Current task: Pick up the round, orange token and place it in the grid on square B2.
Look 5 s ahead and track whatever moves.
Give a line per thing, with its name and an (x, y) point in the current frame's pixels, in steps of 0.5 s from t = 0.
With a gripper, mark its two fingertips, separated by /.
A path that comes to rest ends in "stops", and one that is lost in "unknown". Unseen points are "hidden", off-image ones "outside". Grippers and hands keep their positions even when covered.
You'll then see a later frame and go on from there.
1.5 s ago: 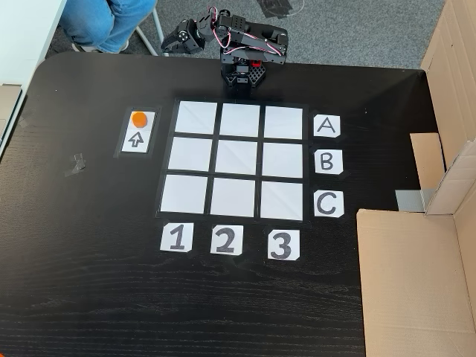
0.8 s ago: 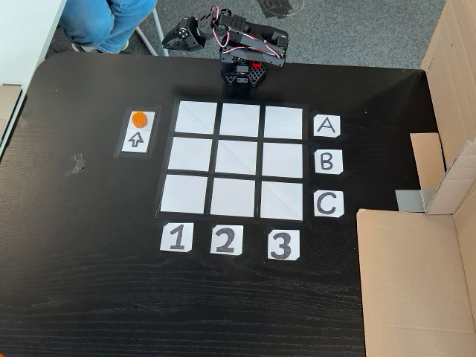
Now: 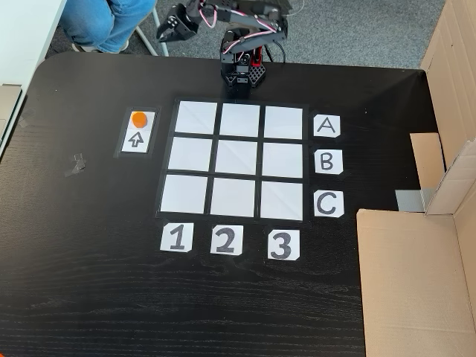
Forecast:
round orange token: (139, 119) (139, 119) (139, 119) (139, 119) (139, 119) (139, 119) (139, 119) (139, 119) (138, 119) (138, 119) (133, 107)
gripper: (158, 40)/(158, 40) (146, 38)/(145, 38) (136, 49)/(106, 41) (144, 71)/(106, 72) (149, 85)/(112, 93) (144, 93)/(112, 109) (145, 104)/(118, 125) (147, 111)/(121, 134) (141, 118)/(129, 128) (141, 118)/(135, 123) (134, 105)/(128, 109)

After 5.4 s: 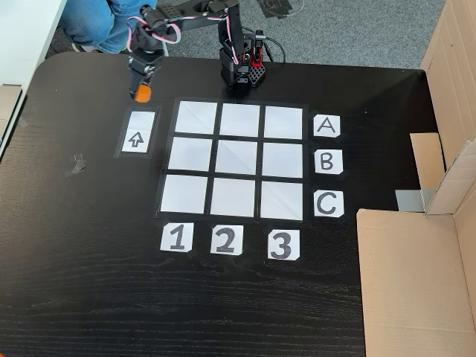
round orange token: (142, 93) (187, 103) (212, 115) (226, 129) (229, 142) (233, 150) stops
gripper: (144, 93)/(139, 97) (187, 105)/(186, 109) (223, 114)/(221, 120) (225, 127)/(222, 134) (228, 139)/(226, 146) (233, 146)/(231, 153) (234, 148)/(230, 161) (235, 130)/(220, 172) (204, 108)/(174, 121) (162, 72)/(155, 68) (164, 44)/(164, 44)

